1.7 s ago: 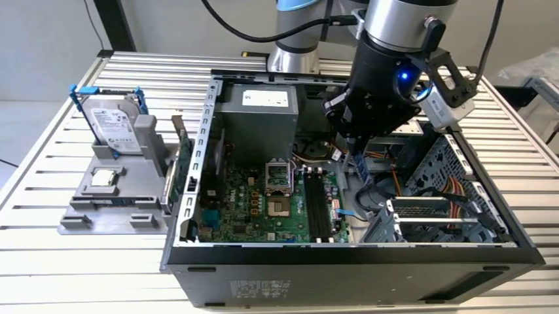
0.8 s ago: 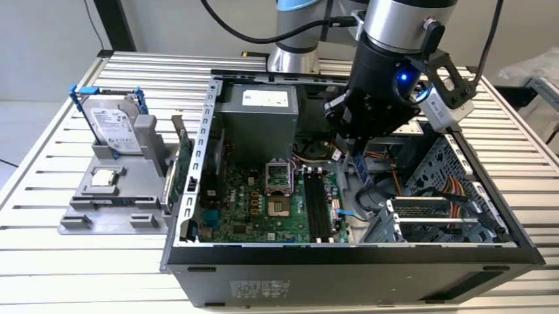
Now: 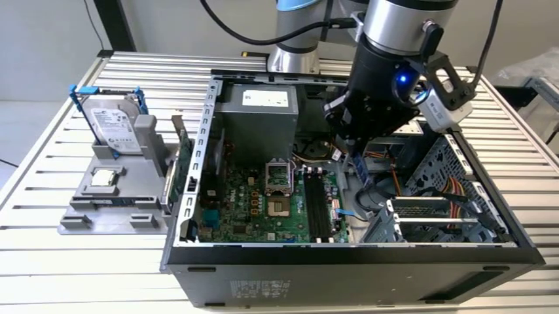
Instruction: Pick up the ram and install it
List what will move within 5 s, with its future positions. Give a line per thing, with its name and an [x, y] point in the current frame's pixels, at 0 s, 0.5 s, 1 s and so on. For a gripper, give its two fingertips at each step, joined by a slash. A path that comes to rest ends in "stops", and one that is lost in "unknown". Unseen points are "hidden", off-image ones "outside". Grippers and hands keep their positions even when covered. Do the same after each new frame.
gripper: [354, 153]/[354, 153] [354, 153]/[354, 153] [353, 154]/[353, 154] [353, 157]/[353, 157] [352, 159]/[352, 159] [352, 159]/[352, 159] [352, 160]/[352, 160] stops

